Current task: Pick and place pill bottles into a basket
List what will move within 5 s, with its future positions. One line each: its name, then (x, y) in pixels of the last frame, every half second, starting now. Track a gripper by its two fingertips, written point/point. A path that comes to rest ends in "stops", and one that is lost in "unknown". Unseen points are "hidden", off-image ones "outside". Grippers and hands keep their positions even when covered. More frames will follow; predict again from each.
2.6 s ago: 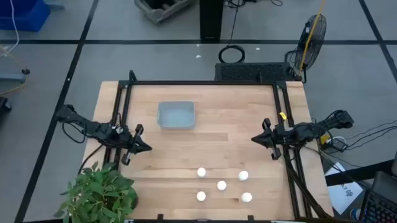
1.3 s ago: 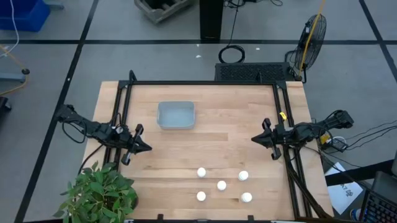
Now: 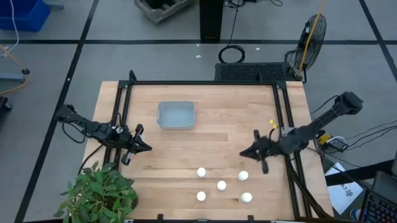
white pill bottle: (243, 176) (243, 176) (243, 176) (243, 176) (243, 175) (237, 169) (217, 152) (197, 134) (185, 116) (182, 111) (183, 112)
robot's right gripper: (240, 154)/(240, 154) (238, 176)/(236, 164) (242, 181)/(240, 168) (242, 183)/(241, 170) (242, 181)/(241, 172) (238, 175)/(238, 168) (219, 157)/(219, 151) (197, 138)/(197, 131) (180, 113)/(181, 107) stops

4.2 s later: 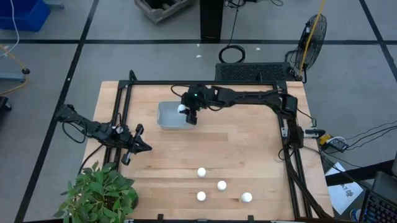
robot's right gripper: (180, 111)/(180, 105) (180, 113)/(181, 108) (181, 113)/(182, 107) (181, 113)/(182, 107) (182, 112)/(183, 104) (182, 118)/(182, 109) (197, 148)/(195, 138) (220, 172)/(219, 161) (237, 193)/(236, 181) (245, 202)/(243, 190) (247, 204)/(246, 192)

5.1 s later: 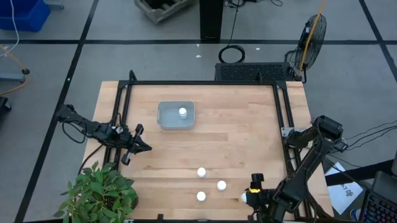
white pill bottle: (246, 198) (246, 198) (246, 198) (246, 191) (230, 168) (207, 145) (187, 127) (175, 113) (176, 115) (180, 119) (183, 121)
robot's right gripper: (247, 204)/(245, 192) (247, 204)/(246, 193) (246, 203)/(246, 194) (245, 195)/(245, 188) (231, 174)/(231, 167) (206, 148)/(206, 141) (189, 126)/(189, 119) (173, 114)/(173, 108) (172, 114)/(172, 108) (181, 121)/(181, 116) (183, 124)/(183, 118)

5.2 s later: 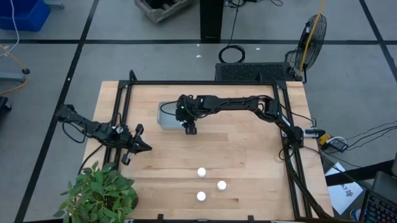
robot's left gripper: (151, 149)/(151, 149) (151, 149)/(151, 149) (151, 149)/(151, 149) (151, 149)/(151, 149) (151, 149)/(151, 149) (151, 149)/(151, 149) (151, 148)/(151, 149) (148, 136)/(148, 137) (168, 140)/(168, 141) (200, 156)/(200, 157) (203, 155)/(204, 166)
robot's right gripper: (183, 124)/(182, 118) (182, 121)/(181, 114) (186, 129)/(185, 120) (208, 155)/(206, 146) (237, 148)/(237, 148) (250, 143)/(250, 143) (247, 148)/(247, 147) stops

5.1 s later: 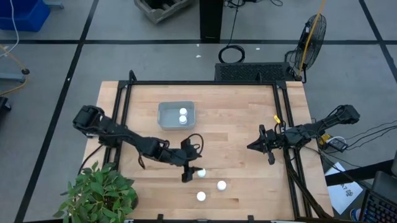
white pill bottle: (202, 173) (202, 173) (202, 173) (201, 171) (200, 163) (198, 156) (192, 142) (184, 129) (167, 111) (169, 112) (171, 112)
robot's left gripper: (202, 157)/(203, 169) (201, 164)/(202, 177) (202, 166)/(203, 178) (203, 167)/(204, 176) (203, 166)/(204, 173) (201, 156)/(202, 162) (192, 137)/(195, 143) (184, 124)/(186, 130) (168, 107)/(172, 111) stops

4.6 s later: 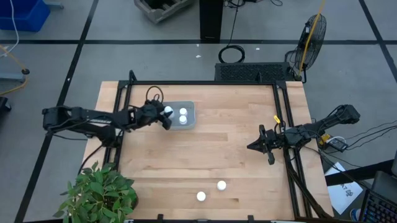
robot's left gripper: (168, 107)/(172, 111) (170, 106)/(174, 110) (173, 107)/(178, 111) (175, 109)/(177, 111) (174, 106)/(178, 110) (179, 113)/(182, 119) (183, 134)/(184, 142) (174, 134)/(176, 143) (164, 129)/(165, 138) (161, 129)/(161, 139) (161, 129)/(161, 138)
robot's right gripper: (247, 148)/(247, 148) (247, 148)/(247, 148) (247, 148)/(247, 148) (247, 148)/(247, 148) (247, 148)/(247, 148) (247, 148)/(247, 148) (247, 148)/(247, 148) (247, 148)/(247, 148) (249, 145)/(249, 145) (248, 156)/(247, 153) (234, 186)/(228, 171)

